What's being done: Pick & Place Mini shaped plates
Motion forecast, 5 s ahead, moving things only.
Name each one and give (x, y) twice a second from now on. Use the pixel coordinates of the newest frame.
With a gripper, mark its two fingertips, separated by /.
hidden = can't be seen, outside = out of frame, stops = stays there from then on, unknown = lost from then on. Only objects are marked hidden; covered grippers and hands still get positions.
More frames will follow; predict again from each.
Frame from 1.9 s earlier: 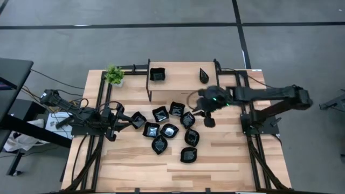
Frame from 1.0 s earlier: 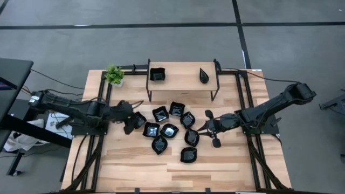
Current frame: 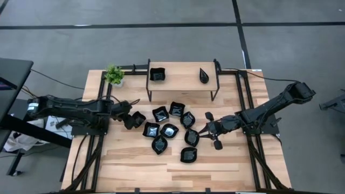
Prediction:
black square mini plate: (137, 120) (137, 120) (136, 120) (134, 119) (134, 118) (134, 117) (134, 117) stops
robot's left gripper: (132, 117)/(134, 119) (132, 117)/(134, 119) (134, 113)/(136, 116) (133, 115)/(135, 118) (134, 114)/(136, 116) (132, 109)/(135, 111) (128, 111)/(131, 112) (133, 109)/(136, 111) (140, 124)/(141, 127) stops

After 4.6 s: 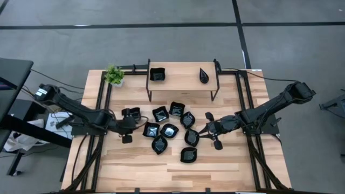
black square mini plate: (133, 114) (133, 114) (133, 114) (133, 114) (134, 115) (135, 115) (137, 115) (142, 104) (154, 81) (159, 69) (159, 70)
robot's left gripper: (139, 124)/(139, 128) (138, 123)/(139, 129) (137, 121)/(138, 126) (135, 120)/(137, 125) (136, 121)/(136, 124) (136, 122)/(136, 122) (138, 122)/(138, 122) (144, 112)/(144, 112) (154, 89)/(154, 89) (162, 77)/(162, 77) (160, 78)/(160, 79)

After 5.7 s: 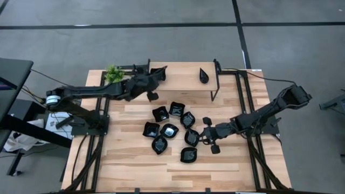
black square mini plate: (151, 130) (151, 130) (151, 130) (151, 130) (151, 130) (151, 130) (151, 130) (151, 129) (149, 129) (149, 127) (149, 119)
robot's left gripper: (157, 77)/(158, 80) (152, 125)/(152, 129) (151, 136)/(151, 139) (149, 137)/(148, 141) (147, 136)/(147, 140) (147, 133)/(146, 139) (146, 134)/(146, 139) (147, 135)/(147, 137) (147, 136)/(147, 136) (147, 137)/(147, 137) (147, 128)/(147, 128)

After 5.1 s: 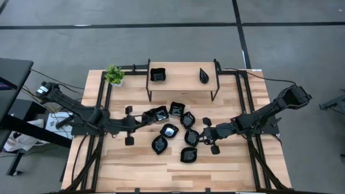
black square mini plate: (149, 117) (150, 103) (149, 83) (150, 63) (154, 61) (158, 68) (157, 71) stops
robot's left gripper: (146, 126)/(146, 126) (146, 115)/(146, 115) (147, 95)/(148, 95) (146, 67)/(146, 67) (159, 74)/(159, 74) (156, 78)/(156, 78) (156, 81)/(156, 81) (154, 77)/(154, 80) (150, 72)/(151, 77) (156, 95)/(156, 100) (157, 122)/(156, 126)

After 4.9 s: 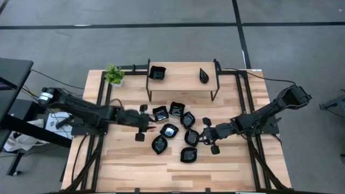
black square mini plate: (161, 114) (161, 114) (161, 114) (161, 114) (161, 114) (161, 114) (160, 113) (160, 113) (160, 110) (159, 103) (151, 82)
robot's left gripper: (157, 122)/(156, 126) (160, 120)/(161, 125) (161, 121)/(162, 125) (160, 120)/(161, 123) (159, 120)/(160, 123) (158, 120)/(159, 124) (158, 121)/(159, 123) (159, 121)/(159, 121) (160, 119)/(160, 119) (156, 112)/(156, 112) (149, 91)/(149, 91)

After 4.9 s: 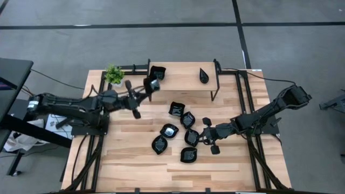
black square mini plate: (151, 85) (151, 73) (157, 69) (156, 68) (157, 72) stops
robot's left gripper: (150, 94)/(150, 95) (149, 82)/(149, 82) (154, 78)/(154, 79) (154, 79)/(154, 79) (153, 77)/(153, 79) (147, 69)/(149, 74) (150, 112)/(149, 117) (161, 113)/(160, 118) (171, 109)/(170, 113) (174, 114)/(173, 118) (175, 116)/(174, 120)

